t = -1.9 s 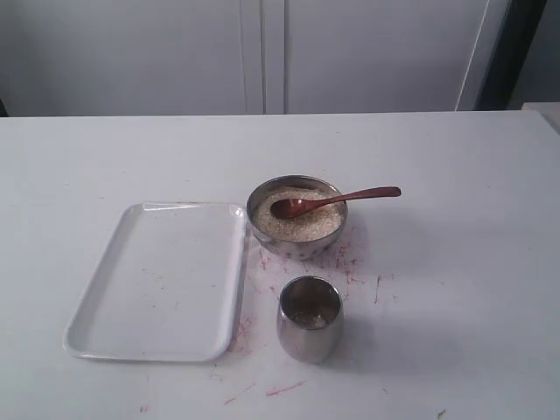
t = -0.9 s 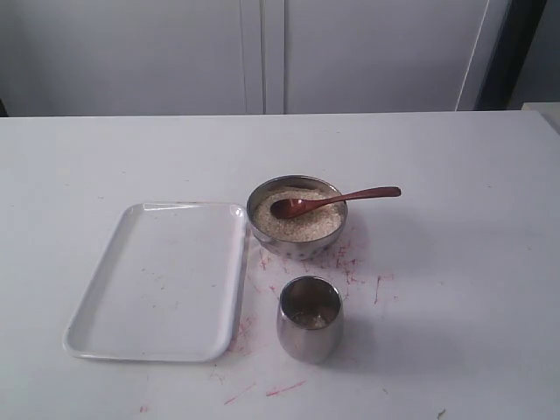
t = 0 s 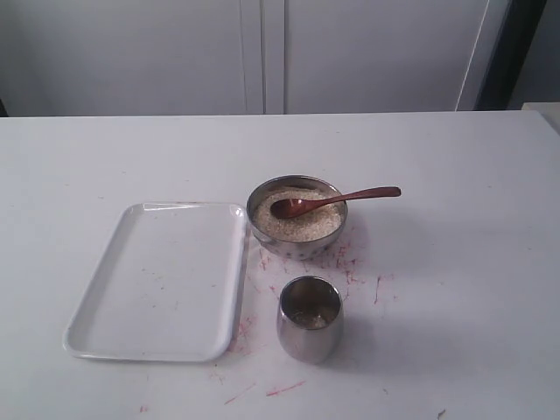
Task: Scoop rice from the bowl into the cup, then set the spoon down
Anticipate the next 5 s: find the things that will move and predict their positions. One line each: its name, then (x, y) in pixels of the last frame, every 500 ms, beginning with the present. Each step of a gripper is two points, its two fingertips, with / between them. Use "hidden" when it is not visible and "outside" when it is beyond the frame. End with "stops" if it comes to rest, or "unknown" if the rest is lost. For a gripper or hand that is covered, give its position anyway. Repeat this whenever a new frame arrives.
robot's right gripper: outside outside outside outside outside outside outside outside outside outside (396, 94)/(396, 94)

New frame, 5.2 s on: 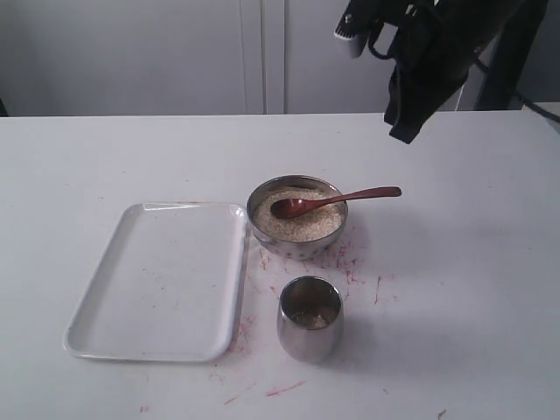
brown wooden spoon: (333, 200) (333, 200) (333, 200) (333, 200) (333, 200) (333, 200) (334, 197) (337, 191) (339, 173) (341, 147) (348, 162)
robot's right gripper: (392, 122)/(392, 122) (381, 165)/(381, 165) (374, 191)/(374, 171) (375, 206)/(371, 180) (373, 215)/(368, 188) (371, 218)/(367, 191) (370, 211)/(368, 198) (370, 211)/(369, 200) (380, 174)/(378, 162) (373, 147)/(371, 132) (387, 172)/(385, 157)

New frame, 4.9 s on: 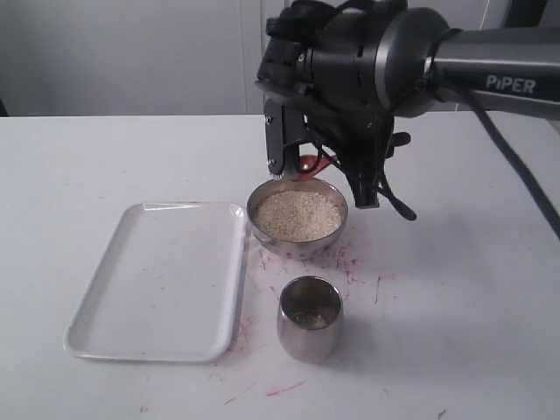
brown wooden spoon: (347, 155) (350, 191) (350, 198) (349, 198) (348, 199) (345, 197) (342, 193) (344, 195) (356, 198) (366, 208) (376, 219)
robot's right gripper: (380, 157)/(379, 142) (384, 194)/(381, 181) (377, 205)/(375, 191) (370, 202)/(369, 188) (381, 204)/(381, 190) (379, 210)/(380, 196) (373, 206)/(376, 193) (382, 212)/(384, 198) (402, 208)/(404, 193) (421, 224)/(424, 207) (434, 246)/(436, 228)

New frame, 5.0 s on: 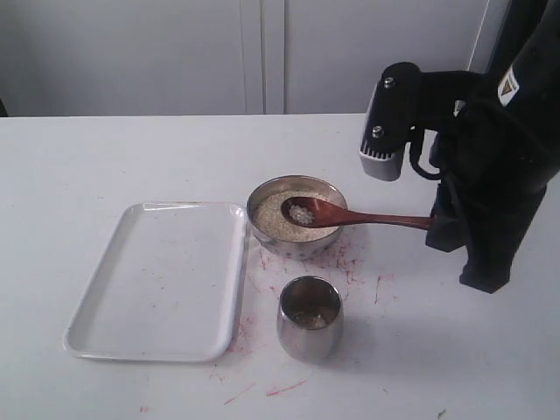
brown wooden spoon: (376, 219) (398, 212) (414, 262) (405, 256) (391, 243) (379, 236) (376, 241) (372, 241) (374, 237) stops
robot's right gripper: (434, 246)/(436, 228) (457, 233)/(459, 214) (474, 282)/(474, 262) (476, 267)/(472, 247) (456, 240)/(450, 221) (439, 224)/(431, 205) (430, 221)/(419, 204) (419, 214)/(406, 199) (421, 205)/(408, 190) (420, 194)/(406, 180) (417, 196)/(403, 182)

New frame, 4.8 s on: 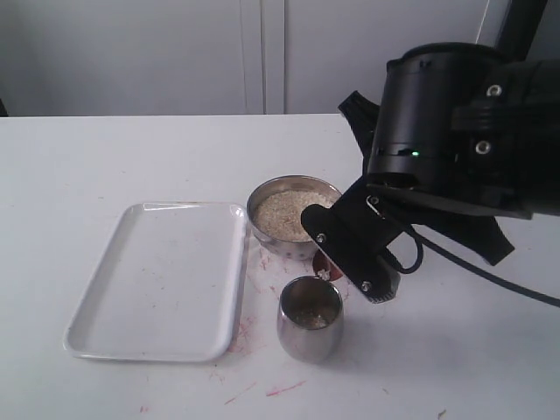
brown wooden spoon: (374, 232) (367, 238) (366, 241) (366, 243) (357, 235) (332, 186) (289, 85) (214, 22) (136, 48) (94, 99) (115, 147)
robot's right gripper: (421, 193)/(407, 179) (413, 202)/(399, 188) (412, 203)/(398, 189) (415, 199)/(401, 184) (413, 205)/(399, 190) (391, 183)/(387, 163) (287, 96)/(303, 76) (185, 35)/(213, 46) (119, 89)/(146, 99) (86, 151)/(112, 154) (108, 180)/(130, 178)

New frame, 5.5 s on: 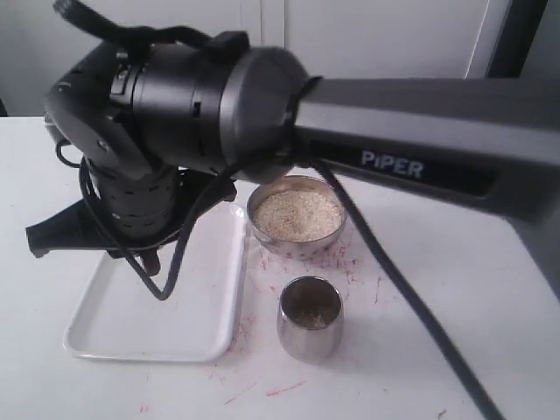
brown wooden spoon: (137, 194) (142, 229) (145, 255) (158, 259) (162, 260) (168, 277) (170, 282) (169, 288) stops
robot's right gripper: (134, 246)/(154, 240) (139, 275)/(157, 269) (146, 297)/(163, 294) (160, 300)/(176, 296) (163, 298)/(179, 294) (173, 317)/(189, 312) (173, 319)/(188, 314) (170, 323)/(185, 318) (161, 327)/(192, 317) (131, 267)/(167, 260) (78, 140)/(100, 140)

